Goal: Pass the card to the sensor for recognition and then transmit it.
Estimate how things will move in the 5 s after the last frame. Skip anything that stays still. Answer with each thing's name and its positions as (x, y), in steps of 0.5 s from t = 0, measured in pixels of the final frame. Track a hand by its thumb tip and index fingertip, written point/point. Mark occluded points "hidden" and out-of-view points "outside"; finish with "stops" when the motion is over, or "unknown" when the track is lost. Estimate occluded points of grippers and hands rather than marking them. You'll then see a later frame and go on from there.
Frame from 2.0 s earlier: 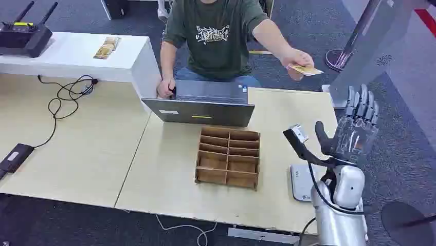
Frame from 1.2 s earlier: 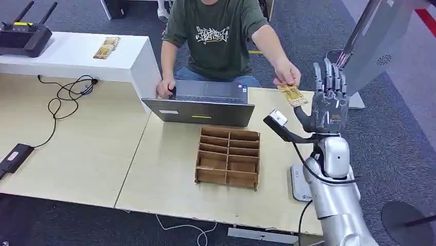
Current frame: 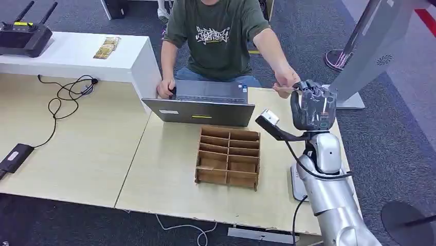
yellow printed card: (290, 89) (291, 93) (304, 96) (324, 105) (340, 117) (348, 137) (350, 160) (345, 174) (337, 173) (330, 172) (325, 173)
five-fingered robot hand: (294, 93)/(296, 86) (292, 94)/(300, 87) (311, 97)/(315, 93) (332, 106)/(336, 102) (348, 118)/(352, 115) (355, 139)/(360, 135) (358, 162)/(363, 158) (353, 175)/(358, 172) (343, 174)/(349, 171) (336, 173)/(342, 171) (331, 174)/(337, 171)
human hand on the right: (290, 86)/(280, 90) (275, 107)/(279, 114) (272, 109)/(275, 115) stops

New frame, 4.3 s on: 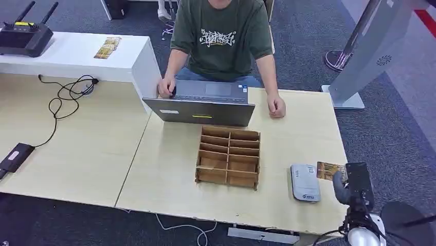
yellow printed card: (332, 172) (327, 172) (322, 173) (317, 175) (311, 179) (308, 179) (307, 177) (319, 166) (339, 151) (360, 139) (365, 126)
five-fingered robot hand: (338, 173)/(344, 171) (333, 174)/(339, 171) (328, 174)/(334, 172) (323, 175)/(330, 173) (317, 178)/(323, 177) (314, 178)/(320, 177) (313, 175)/(320, 175) (326, 166)/(333, 165) (348, 153)/(354, 151) (368, 143)/(375, 140) (370, 129)/(379, 125)

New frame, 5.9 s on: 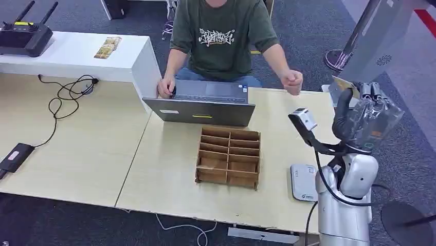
yellow printed card: (346, 87) (311, 64) (276, 43) (272, 46) (271, 51) (203, 49) (145, 46) (136, 46) stops
five-fingered robot hand: (349, 90)/(357, 86) (313, 68)/(320, 62) (277, 47)/(283, 40) (272, 50)/(277, 41) (271, 56)/(275, 43) (269, 65)/(279, 29) (275, 65)/(288, 18) (286, 72)/(305, 26) (299, 86)/(323, 43) (308, 95)/(337, 55) (323, 118)/(357, 82)
human hand on the right: (292, 76)/(287, 83) (294, 51)/(289, 59) (272, 42)/(270, 54) (269, 43)/(266, 54) (271, 47)/(270, 55) (209, 46)/(207, 50) (160, 44)/(154, 42) (185, 62)/(181, 60) (238, 91)/(239, 96) (249, 97)/(251, 103) (249, 97)/(251, 103)

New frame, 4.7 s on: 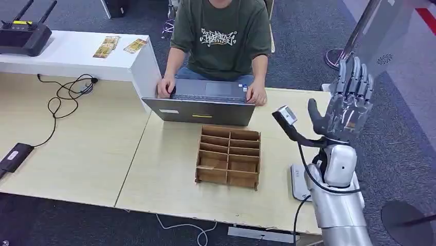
five-fingered robot hand: (312, 100)/(343, 60) (330, 130)/(366, 97) (345, 170)/(382, 139) (330, 187)/(363, 154) (305, 198)/(331, 161) (280, 201)/(298, 163) (258, 203)/(269, 166) (236, 206)/(241, 169) (221, 195)/(223, 156) (211, 186)/(214, 146) (209, 188)/(206, 150)
human hand on the left: (171, 90)/(168, 97) (171, 89)/(168, 97) (170, 85)/(165, 95) (168, 84)/(161, 94) (167, 83)/(159, 93) (167, 83)/(159, 93) (168, 83)/(160, 94) (169, 83)/(161, 94) (172, 87)/(162, 96) stops

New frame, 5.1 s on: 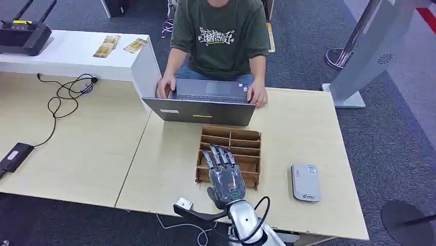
five-fingered robot hand: (209, 189)/(204, 152) (208, 189)/(203, 152) (207, 188)/(202, 152) (206, 185)/(199, 148) (204, 179)/(197, 142) (207, 184)/(202, 148) (211, 190)/(208, 154) (212, 191)/(209, 155) (210, 189)/(208, 152) stops

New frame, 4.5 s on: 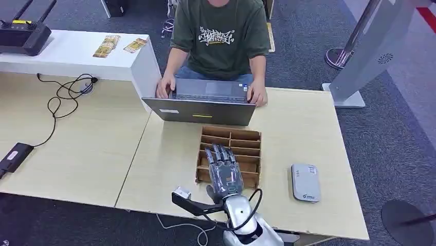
five-fingered robot hand: (208, 187)/(206, 149) (208, 188)/(206, 151) (208, 190)/(206, 152) (208, 190)/(206, 154) (206, 183)/(205, 145) (202, 177)/(201, 139) (203, 178)/(201, 141) (204, 179)/(202, 142) stops
human hand on the left: (173, 88)/(164, 97) (173, 87)/(164, 96) (172, 86)/(165, 96) (172, 75)/(170, 86) (217, 0)/(215, 0) outside (217, 2)/(218, 0) (214, 1)/(215, 0) (212, 1)/(212, 0) outside (175, 72)/(172, 82)

